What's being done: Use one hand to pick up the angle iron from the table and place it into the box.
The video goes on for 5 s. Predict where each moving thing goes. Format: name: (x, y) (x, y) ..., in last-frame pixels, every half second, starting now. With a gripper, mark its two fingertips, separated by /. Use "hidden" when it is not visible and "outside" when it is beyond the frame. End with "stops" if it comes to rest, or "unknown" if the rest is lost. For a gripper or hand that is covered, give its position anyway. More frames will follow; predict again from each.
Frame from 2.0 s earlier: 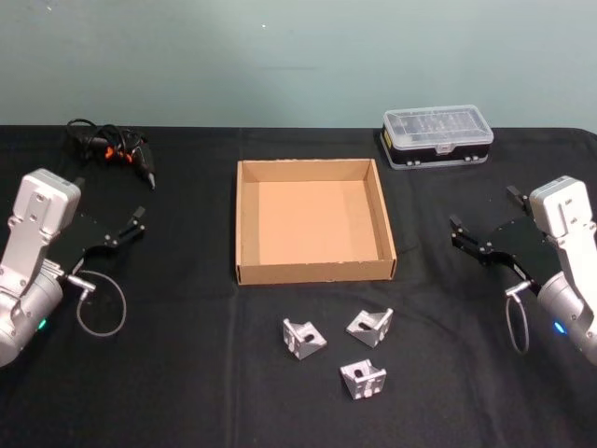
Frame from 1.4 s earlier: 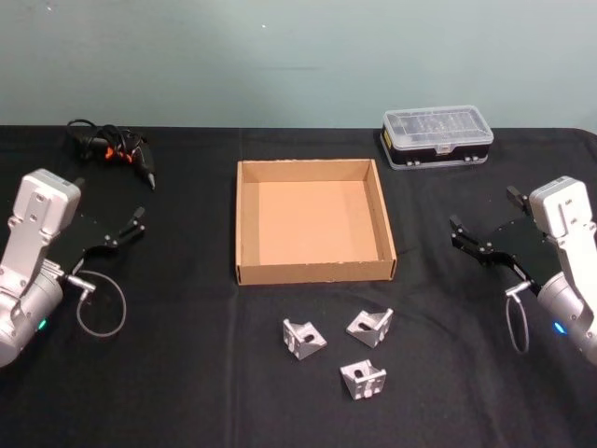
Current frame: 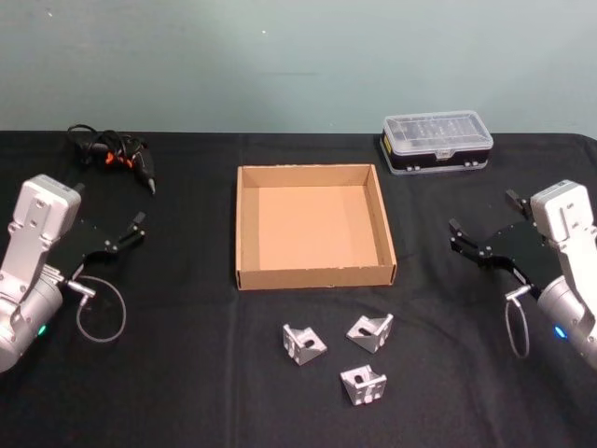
silver angle bracket: (363, 381) (363, 381) (363, 381) (363, 381) (363, 381) (363, 381) (363, 381) (363, 381) (367, 378) (360, 364) (349, 285)
robot's right gripper: (455, 221)/(509, 193) (452, 214)/(502, 176) (441, 246)/(472, 185) (429, 335)/(425, 261) (413, 392)/(397, 318) (392, 411)/(373, 340) (380, 416)/(361, 347) (372, 406)/(360, 359) (370, 393)/(366, 378) (365, 378)/(363, 371) (350, 297)/(350, 291)

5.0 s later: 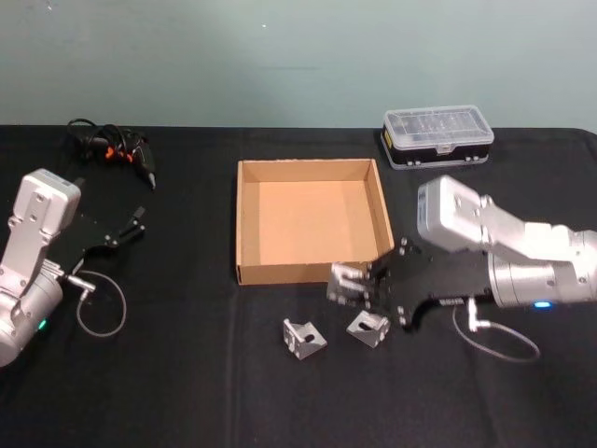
silver angle bracket: (349, 285) (352, 217) (344, 210) (339, 219) (337, 226) stops
robot's right gripper: (350, 297)/(350, 291) (349, 225)/(351, 220) (339, 208)/(342, 204) (335, 219)/(338, 215) (331, 227)/(340, 215) (330, 223)/(353, 192) (355, 226)/(385, 178) (387, 260)/(403, 199) (417, 319)/(406, 250) (419, 347)/(397, 281) (404, 355)/(378, 292)

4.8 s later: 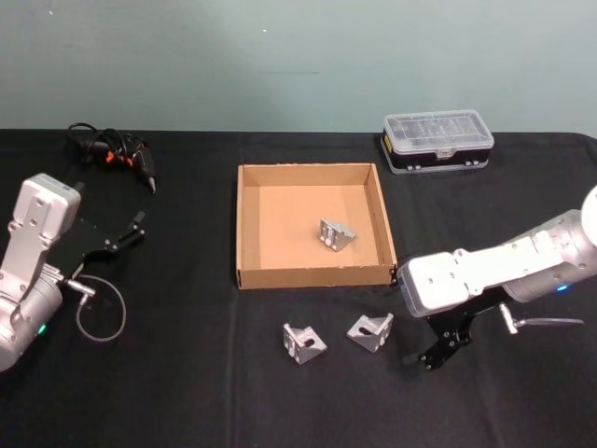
silver angle bracket: (371, 329) (371, 329) (371, 329) (371, 329) (371, 327) (373, 318) (362, 315) (324, 266) (294, 214) (286, 207) (290, 215)
robot's right gripper: (411, 354)/(386, 290) (397, 355)/(371, 294) (400, 353)/(372, 294) (394, 350)/(369, 296) (386, 336)/(373, 307) (384, 324)/(382, 319) (377, 324)/(375, 319) (333, 272)/(333, 266) (297, 218)/(298, 213) (289, 214)/(292, 211) (292, 222)/(295, 219)

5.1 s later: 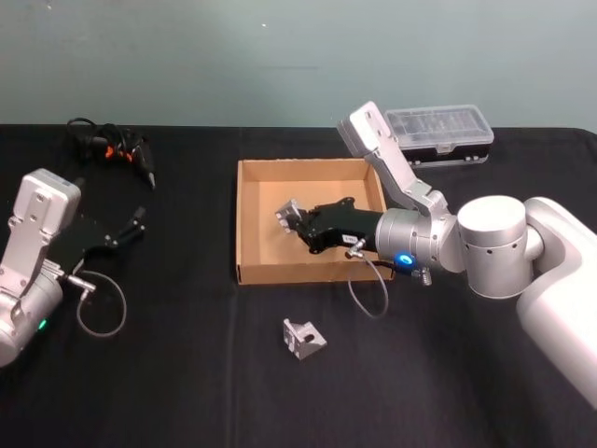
silver angle bracket: (291, 217) (290, 224) (285, 246) stops
robot's right gripper: (293, 222)/(296, 220) (292, 230)/(295, 227) (282, 230)/(295, 218) (277, 233)/(307, 202) (307, 245)/(343, 205) (313, 299)/(349, 255) (292, 356)/(325, 309) (284, 359)/(317, 315) (279, 362)/(313, 319) (275, 363)/(309, 320) (276, 358)/(300, 328)

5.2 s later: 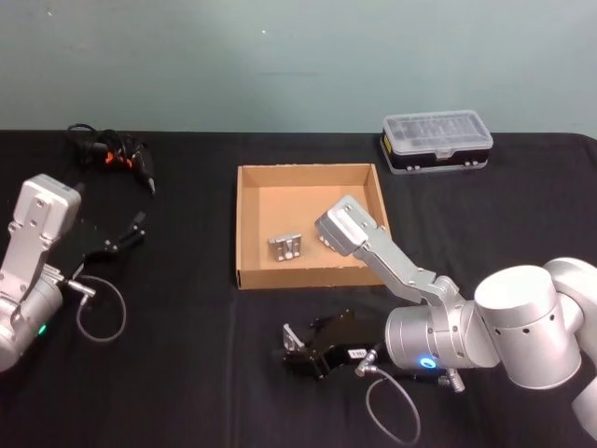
silver angle bracket: (303, 340) (299, 340) (299, 327) (326, 262) (348, 214) (353, 196) (351, 193) (348, 197) (347, 202) (348, 207) (348, 207)
robot's right gripper: (280, 353)/(297, 332) (293, 344)/(296, 340) (296, 326)/(299, 322) (326, 257)/(329, 253) (350, 208)/(353, 205) (350, 185)/(354, 183) (345, 184)/(348, 182) (340, 193)/(343, 191) (340, 200)/(345, 197) (332, 201)/(357, 187) (327, 191)/(370, 163)

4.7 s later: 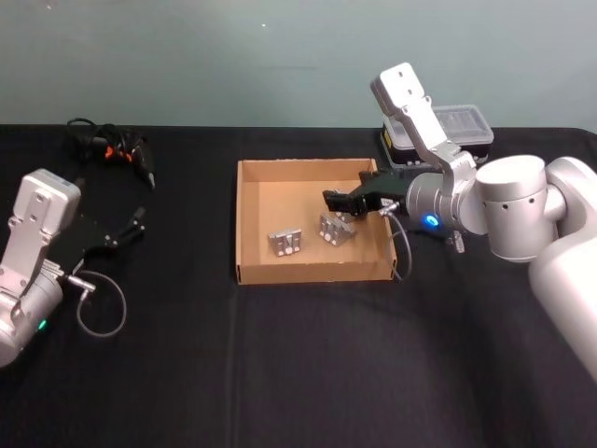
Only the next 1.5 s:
robot's right gripper: (328, 199)/(361, 180) (338, 183)/(383, 150) (375, 184)/(425, 143) (397, 196)/(449, 156)

